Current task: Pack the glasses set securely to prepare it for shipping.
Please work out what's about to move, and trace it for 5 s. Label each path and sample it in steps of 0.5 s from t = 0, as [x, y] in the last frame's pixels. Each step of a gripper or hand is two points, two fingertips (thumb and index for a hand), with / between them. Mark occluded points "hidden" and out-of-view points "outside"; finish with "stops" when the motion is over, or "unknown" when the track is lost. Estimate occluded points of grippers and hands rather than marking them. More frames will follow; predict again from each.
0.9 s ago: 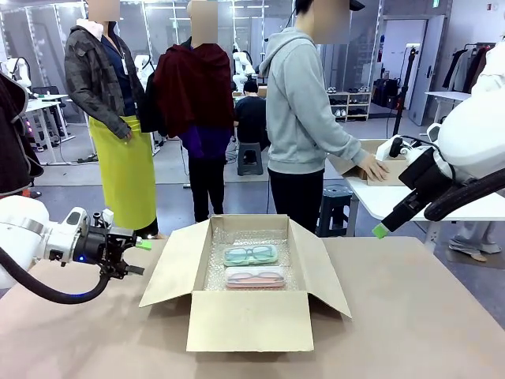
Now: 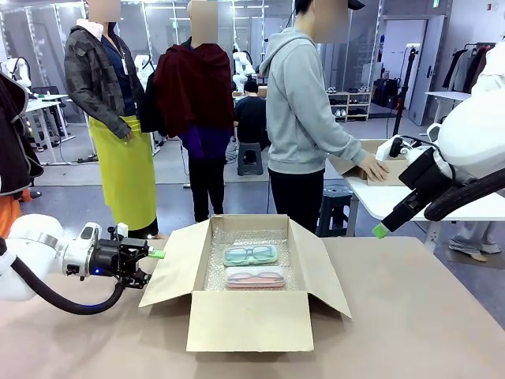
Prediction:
cardboard box with glasses cases: [247, 278] [247, 278] [248, 278] [249, 278] [246, 278] [206, 278] [164, 283] [121, 288] [98, 289] [93, 289] [93, 289]
mint green glasses case: [250, 255] [250, 255] [251, 255] [252, 255] [251, 255] [216, 254] [179, 258] [142, 261] [121, 262] [117, 262] [117, 262]
pink glasses case: [255, 277] [255, 277] [256, 278] [256, 278] [256, 277] [219, 276] [178, 281] [138, 285] [115, 286] [110, 286] [110, 286]
empty cardboard box lined with bubble wrap: [380, 163] [380, 163] [380, 163] [380, 163] [380, 163] [380, 163] [378, 163] [376, 163] [372, 159] [357, 144] [319, 146]
hand on the left: [384, 163]/[389, 171] [384, 163]/[389, 171] [384, 163]/[389, 171] [384, 163]/[389, 171] [384, 163]/[389, 171] [383, 163]/[387, 173] [378, 162]/[382, 172] [373, 161]/[376, 172] [361, 155]/[365, 165] [340, 139]/[348, 145] [288, 135]/[294, 143]
hand on the right: outside outside outside outside outside outside outside outside [354, 148]/[362, 144] outside [342, 150]/[342, 170]
robot's left gripper: [167, 261]/[165, 279] [165, 261]/[165, 268] [163, 258]/[163, 259] [164, 259]/[164, 259] [161, 258]/[161, 259] [120, 258]/[120, 259] [76, 261]/[76, 262] [21, 269]/[22, 269] outside outside outside

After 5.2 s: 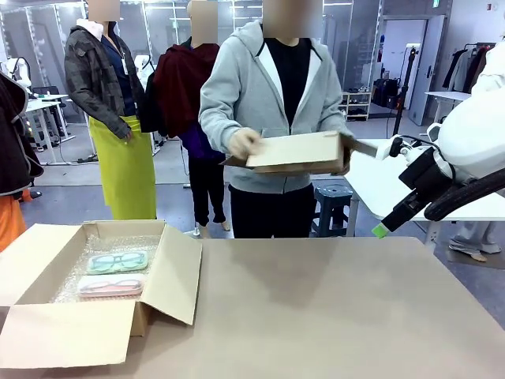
empty cardboard box lined with bubble wrap: [298, 153] [281, 191] [263, 229] [249, 262] [246, 272] [243, 282] stops
hand on the left: [260, 138]/[264, 148] [235, 156]/[235, 163] [210, 174]/[207, 178] [194, 190]/[189, 192] [213, 199]/[208, 202] [232, 208]/[227, 212] [287, 214]/[282, 219] [301, 213]/[296, 218] [271, 217]/[266, 223] [281, 214]/[276, 219] [294, 208]/[289, 213]
hand on the right: [342, 150]/[342, 170] [321, 171]/[324, 185] [299, 193]/[305, 200] [286, 210]/[293, 212] [307, 208]/[308, 213] [328, 206]/[323, 214] [337, 199]/[333, 206] [331, 194]/[330, 200] [315, 192]/[316, 198] [313, 188]/[313, 194] outside
robot's left gripper: outside outside outside outside [33, 195]/[34, 174] [43, 213]/[46, 188] stops

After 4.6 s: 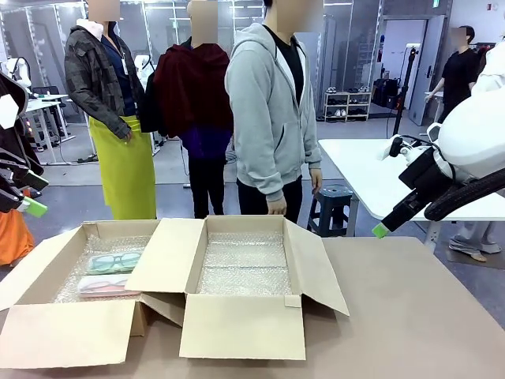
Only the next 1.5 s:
hand on the left: [285, 212]/[280, 217] [296, 207]/[291, 212] [308, 201]/[303, 207] [315, 198]/[309, 204]

